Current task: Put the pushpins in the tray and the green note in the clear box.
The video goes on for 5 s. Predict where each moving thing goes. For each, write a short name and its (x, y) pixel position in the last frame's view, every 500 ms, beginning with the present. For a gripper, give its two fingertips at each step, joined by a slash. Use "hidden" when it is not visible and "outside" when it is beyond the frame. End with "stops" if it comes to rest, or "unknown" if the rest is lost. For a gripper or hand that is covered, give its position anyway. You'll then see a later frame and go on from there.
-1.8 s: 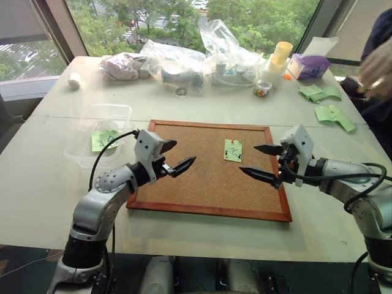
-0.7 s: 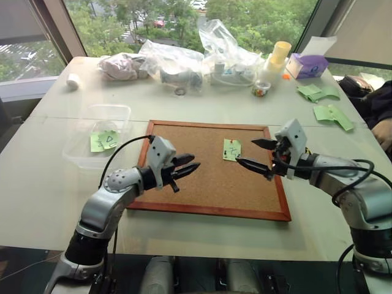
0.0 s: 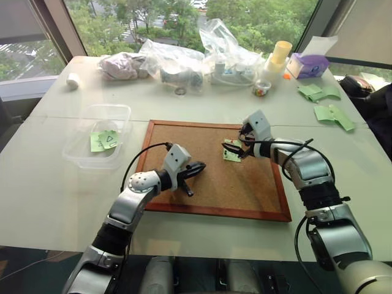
red pushpin: (232, 142) (232, 142) (270, 131) (298, 148) (307, 159) hidden (310, 162) (310, 162) (310, 162) hidden hidden
black pushpin: hidden (239, 156) (239, 156) (239, 156) (239, 156) hidden hidden (239, 156) (238, 155) (237, 145) (241, 136)
right gripper: (239, 131)/(221, 144) (234, 138)/(228, 141) (271, 129)/(268, 130) (298, 145)/(295, 147) (305, 150)/(291, 153) (278, 147)/(260, 153) (241, 148)/(232, 154) (235, 151)/(230, 155) (235, 151)/(228, 156) (233, 146)/(225, 151) (232, 140)/(225, 144)

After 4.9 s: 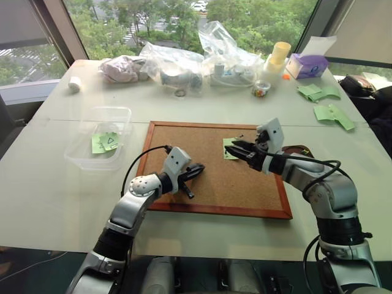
black pushpin: (241, 136) hidden hidden (231, 137) (245, 129) (280, 132) (301, 156) (302, 159) hidden hidden hidden
right gripper: (232, 142)/(224, 146) (235, 132)/(226, 136) (235, 129)/(228, 133) (232, 134)/(227, 137) (246, 126)/(242, 128) (282, 129)/(278, 131) (303, 149)/(295, 154) (293, 143)/(279, 149) (250, 141)/(239, 148) (224, 147)/(218, 153) (224, 144)/(221, 146)

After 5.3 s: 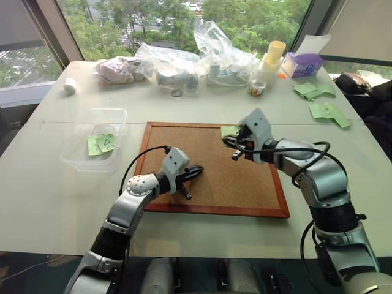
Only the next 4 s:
dark blue pushpin: (224, 139) (220, 145) (218, 142) (218, 144) (266, 129) (295, 161) (295, 163) stops
green note: (231, 136) (227, 140) (225, 136) (225, 138) (219, 145) (219, 134) (176, 135) (134, 136) (108, 137)
left gripper: (201, 166)/(203, 168) (199, 137)/(203, 141) (214, 127)/(218, 129) (217, 133)/(221, 135) (213, 135)/(215, 137) (214, 123)/(217, 125) (165, 117)/(177, 117) (117, 111)/(136, 109) (93, 103)/(116, 101)
right gripper: (225, 137)/(222, 139) (220, 143)/(217, 146) (217, 140)/(216, 143) (217, 142)/(216, 145) (266, 126)/(264, 128) (301, 159)/(298, 161) (284, 146)/(276, 154) (267, 133)/(255, 146) (258, 126)/(243, 142)

